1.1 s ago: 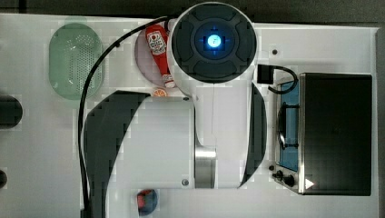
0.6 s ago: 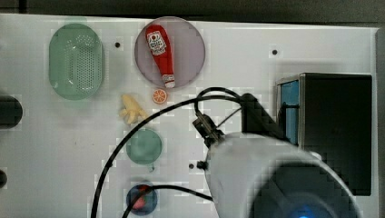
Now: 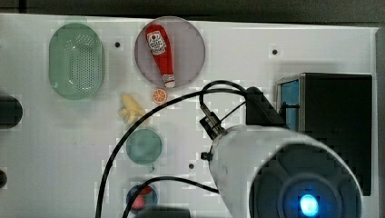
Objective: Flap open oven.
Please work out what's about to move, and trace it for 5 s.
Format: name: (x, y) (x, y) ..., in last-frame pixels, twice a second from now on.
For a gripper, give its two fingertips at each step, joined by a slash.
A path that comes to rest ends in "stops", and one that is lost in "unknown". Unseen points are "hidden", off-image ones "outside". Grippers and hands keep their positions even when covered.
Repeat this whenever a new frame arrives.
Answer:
blue oven door with black handle: (289, 125) (289, 125) (289, 125) (289, 125) (289, 125) (289, 125) (289, 125) (287, 125) (273, 125) (260, 124) (255, 123)
gripper: (231, 154)/(218, 137) (231, 154)/(221, 144) (281, 153)/(269, 148) (310, 139)/(298, 137) (305, 136)/(294, 135) (298, 136)/(289, 135) (300, 135)/(290, 133) (290, 131)/(280, 130) (264, 126)/(255, 126) (242, 126)/(234, 127) (236, 129)/(229, 129)

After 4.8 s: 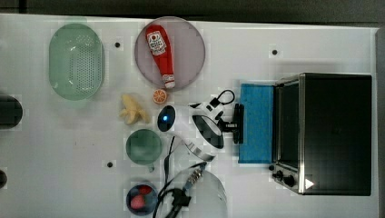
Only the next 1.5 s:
gripper: (237, 129)/(230, 130) (234, 126)/(227, 126) (215, 100)/(207, 96) (217, 103)/(208, 93)

